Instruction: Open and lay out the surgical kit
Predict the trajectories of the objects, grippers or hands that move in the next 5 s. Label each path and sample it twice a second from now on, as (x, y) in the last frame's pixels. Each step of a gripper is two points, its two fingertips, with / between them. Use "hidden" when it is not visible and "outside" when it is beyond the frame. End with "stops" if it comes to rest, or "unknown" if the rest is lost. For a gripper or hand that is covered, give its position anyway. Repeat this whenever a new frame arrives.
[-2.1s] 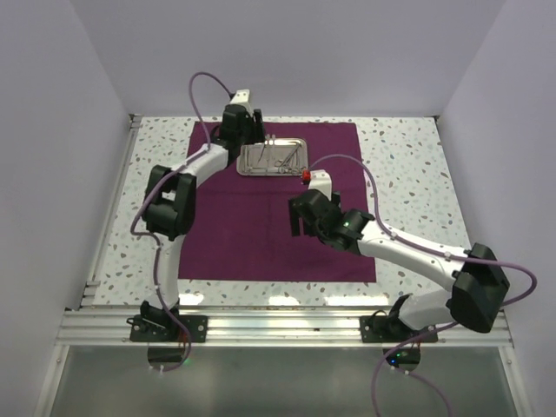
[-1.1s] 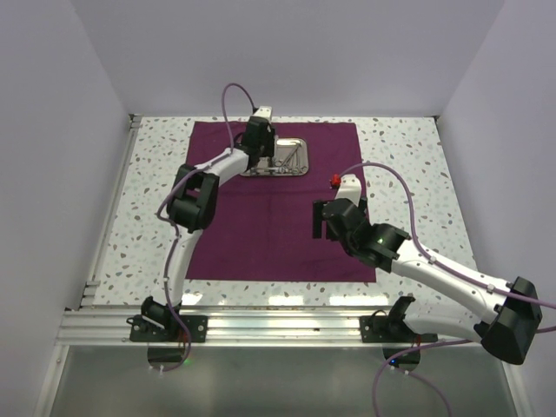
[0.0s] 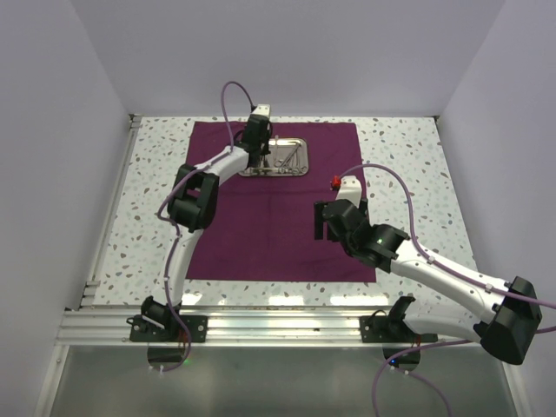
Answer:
robot's left gripper: (260, 144)/(265, 144) (261, 131)/(266, 131) (265, 134)/(271, 134) (264, 139)/(270, 139) (262, 139)/(267, 139) (265, 140)/(270, 140) (263, 143)/(270, 142) (265, 144)/(265, 144) (261, 138)/(261, 138) (254, 175)/(254, 175) (227, 228)/(227, 228)

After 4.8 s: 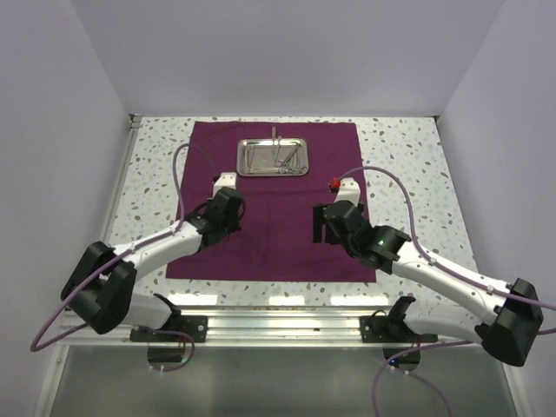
long steel scalpel handle: (274, 144) (274, 144) hidden (274, 144) (274, 144) (274, 144) (274, 144) (275, 143) (275, 143) (262, 143) hidden
robot's left gripper: (232, 220)/(232, 220) (211, 231)/(237, 228) (253, 155)/(278, 154) (252, 143)/(271, 141) (266, 140)/(284, 140) (270, 140)/(286, 139) (271, 138)/(280, 136) (275, 140)/(279, 139) (277, 139)/(277, 139) (264, 138)/(264, 138) (243, 191)/(243, 191)
robot's right gripper: (315, 226)/(340, 224) (314, 227)/(342, 224) (315, 232)/(344, 229) (315, 238)/(342, 234) (314, 240)/(342, 236) (314, 241)/(342, 236) (315, 241)/(342, 237) (316, 241)/(343, 237) stops

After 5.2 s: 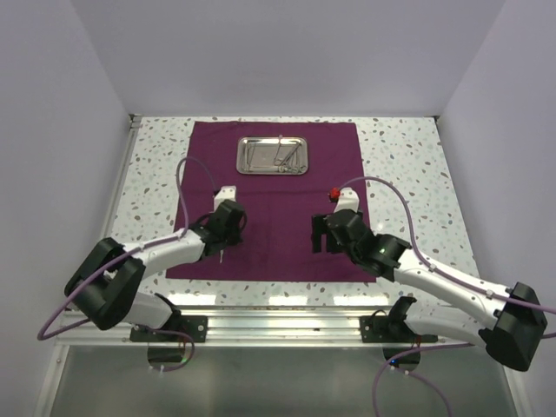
thin steel scalpel handle: (278, 151) (278, 151) (278, 151) (278, 151) (278, 151) (278, 151) (278, 151) (274, 152) hidden hidden (220, 251)
robot's left gripper: (234, 232)/(234, 232) (208, 246)/(236, 241) (237, 188)/(267, 186) (255, 142)/(277, 138) (274, 124)/(297, 124) (271, 143)/(293, 143) (272, 143)/(287, 143) (276, 143)/(276, 143) (265, 123)/(265, 123) (226, 215)/(226, 215) (206, 239)/(235, 235)

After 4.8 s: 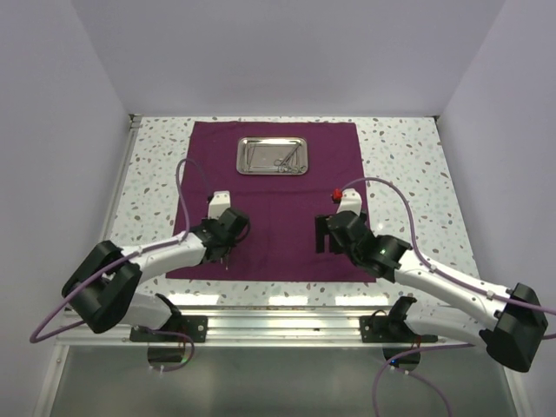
robot's left gripper: (217, 238)/(225, 237) (214, 224)/(244, 220) (231, 196)/(261, 194) (215, 201)/(246, 196) (214, 199)/(244, 194) (214, 200)/(244, 195) (214, 202)/(244, 197) (216, 202)/(246, 198) (222, 198)/(252, 196) (233, 195)/(262, 195) (235, 196)/(263, 197)
robot's right gripper: (317, 237)/(344, 233) (309, 212)/(340, 211) (284, 156)/(309, 157) (292, 158)/(306, 159) (294, 157)/(301, 158) (299, 157)/(299, 157) (306, 158)/(306, 158) (310, 152)/(310, 152) (293, 158)/(304, 159) (287, 153)/(299, 154) (292, 157)/(304, 158)

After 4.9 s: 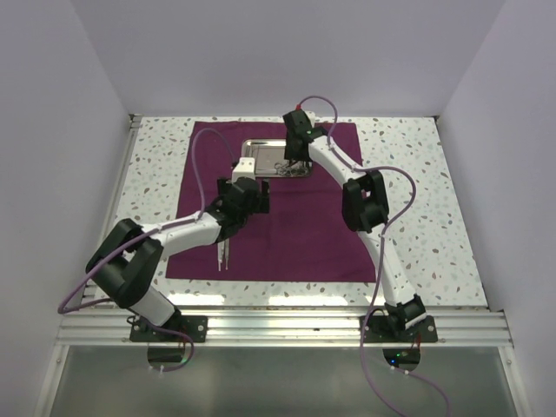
steel scissors: (291, 162) (294, 158) (296, 157) (290, 166) (273, 216) (267, 245) stops
robot's left gripper: (235, 196)/(263, 197) (233, 197)/(261, 197) (234, 200)/(261, 201) (230, 199)/(258, 199) (214, 178)/(243, 174) (209, 171)/(239, 167) (209, 194)/(238, 188) stops
robot's right gripper: (292, 157)/(304, 158) (296, 152)/(297, 153) (297, 153)/(299, 153) (294, 152)/(295, 152) (264, 217)/(265, 217) (259, 237)/(271, 236) (265, 159)/(285, 161) (278, 154)/(293, 155) (285, 154)/(300, 155) (295, 154)/(295, 154) (295, 153)/(295, 153)

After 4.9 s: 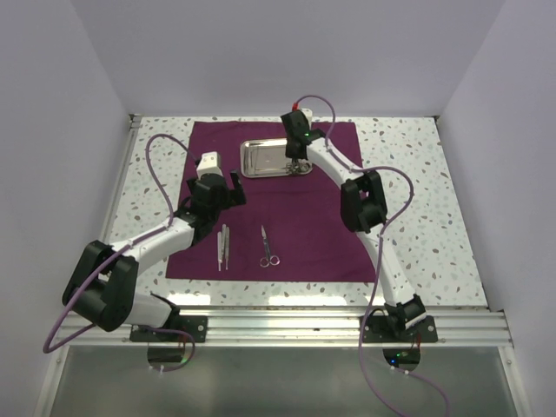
steel ring-handled forceps: (295, 158) (290, 151) (276, 235) (274, 241) (273, 245) stops
steel ring-handled clamp: (298, 159) (298, 159) (298, 159) hidden hidden (298, 159) (298, 159) (298, 158) (300, 158) (295, 158) (282, 160)
robot's left gripper: (213, 193)/(241, 188) (212, 191)/(240, 186) (205, 188)/(233, 182) (201, 184)/(229, 177) (202, 186)/(231, 179) (204, 191)/(232, 184) stops
robot's right gripper: (295, 153)/(295, 153) (287, 150)/(287, 150) (271, 237)/(271, 237) (258, 244)/(276, 242) (266, 203)/(288, 202) (275, 147)/(293, 149) (291, 152)/(308, 154) (293, 151)/(300, 151) (299, 151)/(299, 151) (298, 146)/(298, 146) (279, 144)/(296, 144)

